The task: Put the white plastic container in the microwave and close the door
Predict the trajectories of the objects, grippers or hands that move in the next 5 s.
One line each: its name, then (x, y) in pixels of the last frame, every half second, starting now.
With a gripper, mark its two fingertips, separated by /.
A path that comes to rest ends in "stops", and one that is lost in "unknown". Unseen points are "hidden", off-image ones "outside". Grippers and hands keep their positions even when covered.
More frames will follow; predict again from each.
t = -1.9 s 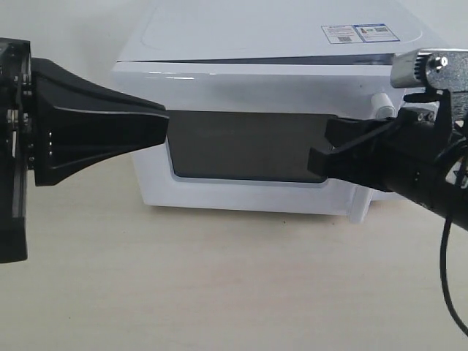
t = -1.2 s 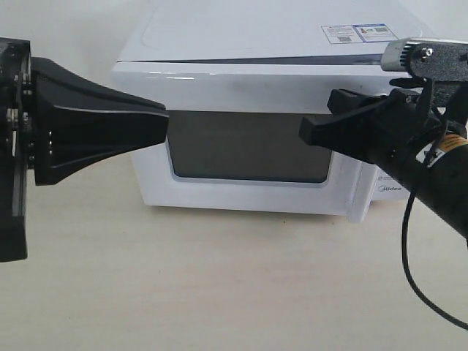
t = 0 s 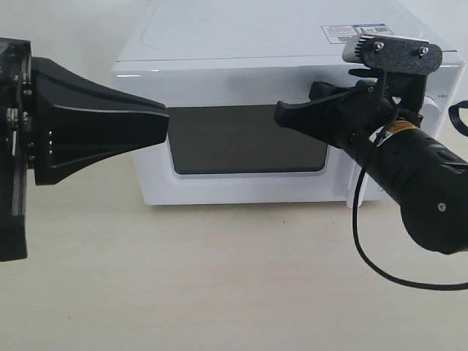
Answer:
robot's left gripper: (173, 122)/(174, 125) (173, 120)/(175, 124) (176, 125)/(177, 129) (176, 125)/(177, 129) (109, 73)/(110, 75) outside outside outside outside outside outside
robot's right gripper: (317, 89)/(318, 89) (333, 85)/(334, 85) (393, 94)/(394, 94) (386, 111)/(386, 111) stops

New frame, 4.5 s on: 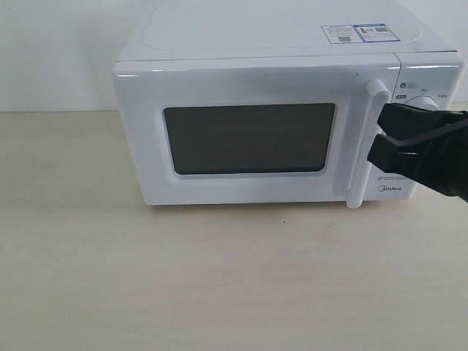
robot's right gripper: (386, 111)/(386, 111) (385, 112)/(385, 112) (385, 112)/(385, 112) (385, 112)/(385, 112) (385, 112)/(385, 112) outside outside outside outside outside outside

